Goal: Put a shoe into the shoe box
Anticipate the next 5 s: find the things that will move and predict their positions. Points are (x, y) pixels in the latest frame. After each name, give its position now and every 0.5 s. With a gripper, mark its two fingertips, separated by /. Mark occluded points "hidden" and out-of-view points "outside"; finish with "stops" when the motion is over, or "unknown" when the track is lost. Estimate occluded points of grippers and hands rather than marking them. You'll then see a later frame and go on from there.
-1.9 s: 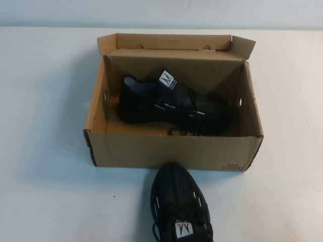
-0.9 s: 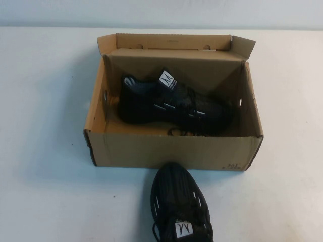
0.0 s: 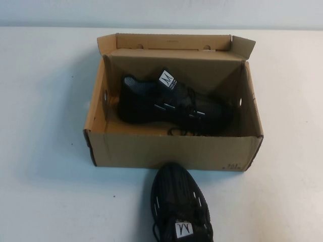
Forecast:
black sneaker: (182, 212) (182, 212) (182, 212) (182, 212) (182, 212) (182, 212) (182, 213) (182, 213) (188, 214) (192, 214) (193, 214)
robot's right gripper: outside outside outside outside (310, 147)/(310, 147) (252, 214)/(253, 213) outside/(230, 235) outside/(209, 240) (216, 221)/(216, 219) (221, 215)/(224, 204) (224, 213)/(234, 188)

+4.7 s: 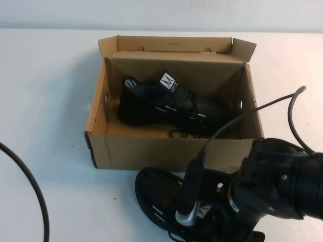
black sneaker: (193, 214) (193, 214) (193, 214) (193, 214) (193, 214) (193, 214) (193, 214) (193, 214) (195, 202) (197, 190) (200, 168)
robot's left gripper: outside outside (1, 162)/(1, 162) (2, 167)/(2, 167) (2, 170)/(2, 170) (3, 172)/(3, 172) (3, 173)/(3, 173) (3, 173)/(3, 173) (3, 177)/(3, 177) (4, 180)/(4, 180) (10, 181)/(10, 181)
robot's right gripper: (228, 228)/(235, 205) (223, 193)/(241, 171) (168, 221)/(198, 221) (182, 203)/(211, 217) (193, 210)/(216, 229) (197, 200)/(219, 220) (188, 199)/(209, 219) (182, 206)/(203, 224) (182, 207)/(188, 213) (187, 194)/(188, 195) (192, 163)/(193, 163)

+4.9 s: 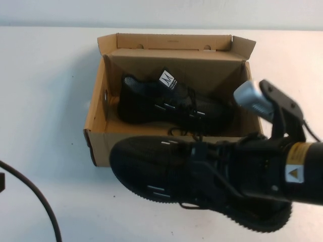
black sneaker: (199, 180) (202, 119) (215, 100) (224, 103) (215, 104) (202, 108) (200, 104) (195, 108) (195, 102) (196, 98) (236, 92)
robot's left gripper: (6, 181)/(6, 181) (40, 175)/(40, 175) (104, 146)/(104, 146) (130, 116)/(136, 109) (137, 118)/(145, 100) (138, 110)/(143, 100) (138, 106)/(141, 102) (137, 109)/(140, 106) (137, 99)/(140, 96) (137, 90)/(145, 81) (125, 71)/(139, 57)
robot's right gripper: (191, 168)/(191, 169) (190, 102)/(191, 102) (203, 89)/(203, 89) (222, 87)/(222, 87) (210, 84)/(210, 84) (193, 82)/(194, 82) (191, 80)/(192, 81) (178, 96)/(192, 101) (178, 98)/(182, 100) (185, 88)/(189, 90) (219, 66)/(223, 69)

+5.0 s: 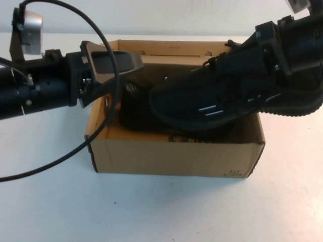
black sneaker: (236, 92) (216, 86) (183, 96) (175, 112) (172, 116) (171, 117) (169, 117) (167, 117) (160, 111) (171, 125) (176, 129)
robot's left gripper: (125, 71)/(139, 57) (97, 52)/(106, 37) (74, 46)/(81, 29) stops
robot's right gripper: (219, 66)/(223, 69) (203, 61)/(206, 65) (170, 71)/(173, 74) (160, 91)/(164, 94) (161, 101)/(165, 104) (157, 98)/(163, 103) (154, 97)/(161, 104) (157, 100)/(157, 100) (152, 92)/(153, 92) (162, 112)/(163, 112) (168, 122)/(168, 122)

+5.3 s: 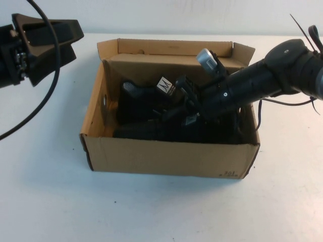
robot's left gripper: (74, 46)/(80, 29) (74, 46)/(80, 29) (77, 61)/(86, 48) (73, 75)/(74, 75) outside outside outside outside outside outside outside
robot's right gripper: (164, 119)/(171, 125) (176, 117)/(191, 125) (193, 95)/(210, 100) (280, 35)/(281, 35) outside outside outside stops

